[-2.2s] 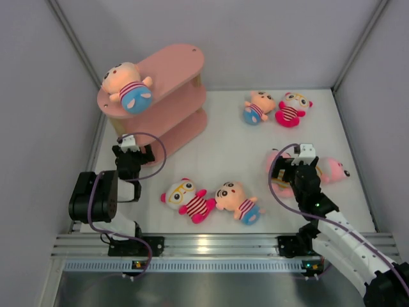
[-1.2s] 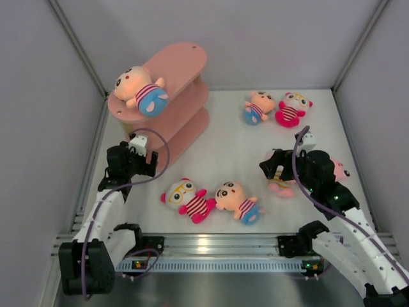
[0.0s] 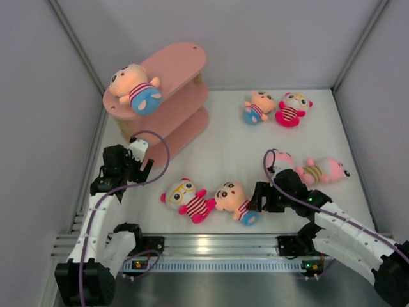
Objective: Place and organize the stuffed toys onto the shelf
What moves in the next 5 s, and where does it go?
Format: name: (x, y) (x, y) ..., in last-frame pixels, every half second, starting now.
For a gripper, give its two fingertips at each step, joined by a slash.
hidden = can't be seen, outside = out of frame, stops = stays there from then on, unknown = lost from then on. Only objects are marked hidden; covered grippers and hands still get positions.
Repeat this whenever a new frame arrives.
boy doll with blue shorts: (236, 203) (229, 176) (217, 105) (170, 57) (162, 56) (157, 57) (156, 60) stops
black-haired boy doll with blue shorts: (259, 107) (259, 107) (259, 107) (259, 107) (259, 107) (259, 107) (259, 107) (259, 107) (259, 107) (260, 106) (255, 64)
robot's left gripper: (124, 163)/(145, 172) (128, 169)/(146, 182) (128, 158)/(148, 177) (128, 159)/(149, 178) (130, 161)/(150, 180) (130, 161)/(150, 181) (131, 164)/(151, 183) (125, 189)/(145, 202) (101, 183)/(126, 188) (96, 183)/(122, 186) (96, 183)/(122, 186)
robot's right gripper: (248, 207)/(262, 208) (248, 205)/(248, 205) (235, 125)/(235, 125) (183, 74)/(184, 74) (174, 70)/(174, 70) (171, 68)/(180, 70) (175, 62)/(189, 64) (256, 76)/(269, 84) (253, 107)/(263, 115) (253, 114)/(256, 116) (257, 106)/(257, 106)

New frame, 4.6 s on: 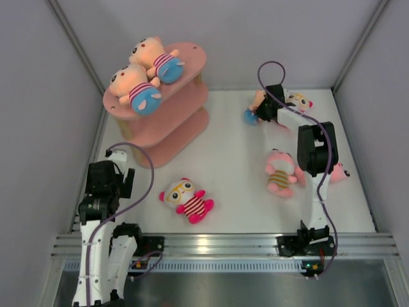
black-haired boy doll with blue shorts: (260, 106) (253, 48) (216, 37) (205, 37) (200, 39) (195, 39) (208, 57) hidden (274, 102) stops
robot's left gripper: (96, 183)/(122, 186) (96, 183)/(122, 186) (95, 183)/(121, 186) (95, 183)/(121, 185) (95, 183)/(121, 185) (95, 183)/(121, 185) (95, 183)/(121, 185) (95, 183)/(121, 185) (96, 183)/(122, 185) (100, 181)/(125, 185) (104, 178)/(129, 183)
robot's right gripper: (255, 115)/(255, 115) (254, 72)/(254, 72) (214, 48)/(214, 48) (204, 52)/(204, 52) (199, 54)/(199, 54) (190, 59)/(200, 55) (189, 57)/(203, 52) (196, 63)/(209, 60) (255, 72)/(270, 76) (268, 96)/(281, 103) (273, 105)/(279, 108)

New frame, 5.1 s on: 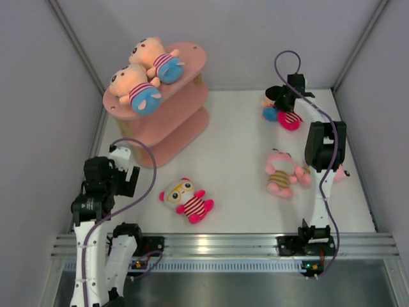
black-haired boy doll with blue shorts: (273, 103) (243, 112) (205, 131) (170, 153) (162, 157) (164, 160) (165, 158) (168, 158) (169, 159) (171, 166) (170, 168)
pink panda toy with glasses: (295, 112) (299, 115) (303, 118) stops
robot's left gripper: (105, 176)/(130, 183) (108, 166)/(134, 176) (121, 158)/(146, 171) (135, 155)/(155, 172) (141, 154)/(156, 168) (149, 161)/(150, 161) (142, 153)/(158, 171) (152, 157)/(158, 168) (154, 165)/(154, 166) stops
robot's right gripper: (275, 107)/(276, 107) (267, 105)/(267, 105) (219, 137)/(219, 137) (178, 161)/(178, 161) (171, 161)/(171, 161) (172, 170)/(172, 170) (173, 166)/(173, 166) (173, 166)/(173, 166) (169, 178)/(178, 152) (191, 167)/(192, 149) (192, 177)/(192, 158)

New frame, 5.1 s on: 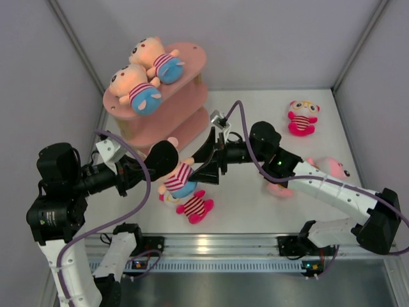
black-haired boy doll with blue shorts: (169, 168) (168, 169) (180, 131) (214, 37) (209, 38) (198, 38) (189, 41) (183, 42) (181, 42) (182, 40) (193, 36)
robot's left gripper: (153, 167)/(154, 168) (151, 166)/(152, 166) (137, 152)/(156, 175) (102, 133)/(133, 151) (106, 125)/(135, 140) (106, 126)/(135, 142) (111, 130)/(138, 144) stops
robot's right gripper: (188, 179)/(189, 162) (183, 193)/(181, 180) (184, 160)/(184, 160) (222, 54)/(223, 53) (215, 54)/(216, 54) (206, 51)/(206, 51) (201, 54)/(201, 54) (193, 56)/(194, 54) (188, 60)/(192, 55) (188, 61)/(193, 53) (199, 53)/(201, 50)

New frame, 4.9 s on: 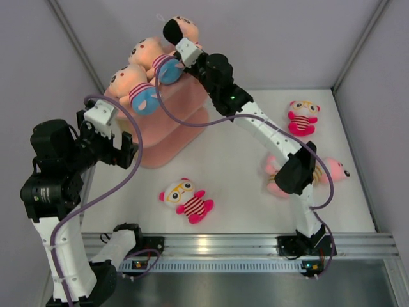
black-haired boy doll with blue shorts: (187, 38) (209, 33) (166, 69) (153, 89) (152, 103) (155, 107) (155, 110) (154, 107) (157, 85) (182, 40) (195, 41)
robot's left gripper: (111, 131)/(138, 145) (106, 110)/(135, 124) (115, 90)/(142, 106) (120, 88)/(139, 99) (133, 99)/(134, 99) (137, 104)/(139, 105) (137, 106)/(139, 107) (136, 103)/(138, 105) (120, 90)/(140, 101) (106, 87)/(135, 96) (110, 90)/(137, 98)
robot's right gripper: (195, 56)/(197, 54) (218, 51)/(220, 49) (182, 86)/(183, 84) (166, 107)/(167, 105) (154, 145)/(165, 119) (212, 102)/(226, 72) (179, 136)/(186, 120) (176, 135)/(180, 121) (176, 107)/(176, 107) (205, 42)/(205, 42) (207, 55)/(207, 55)

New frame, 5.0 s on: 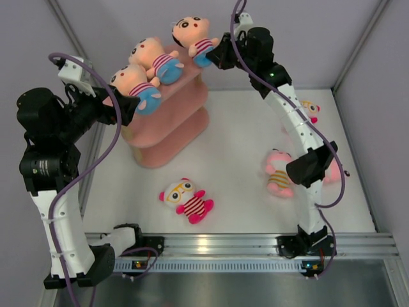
black-haired boy doll with blue shorts: (195, 41) (189, 42) (185, 44) stops
pink panda toy with glasses: (186, 200) (186, 200) (186, 200) (186, 200) (186, 200) (186, 200) (186, 200) (183, 192) (174, 160) (160, 141) (156, 137)
robot's left gripper: (110, 90)/(137, 98) (110, 91)/(137, 98) (110, 91)/(138, 99) (111, 94)/(138, 101) (103, 108)/(132, 116) (95, 174)/(123, 177) (94, 192)/(122, 193) (95, 190)/(123, 191) (89, 184)/(117, 183) stops
robot's right gripper: (207, 55)/(207, 55) (200, 58)/(200, 58) (194, 56)/(204, 54) (192, 55)/(209, 51) (224, 67)/(247, 61) (220, 185)/(234, 173) (208, 204)/(223, 198) (202, 209)/(209, 208) (202, 186)/(202, 186) (177, 154)/(177, 154) (169, 134)/(169, 134)

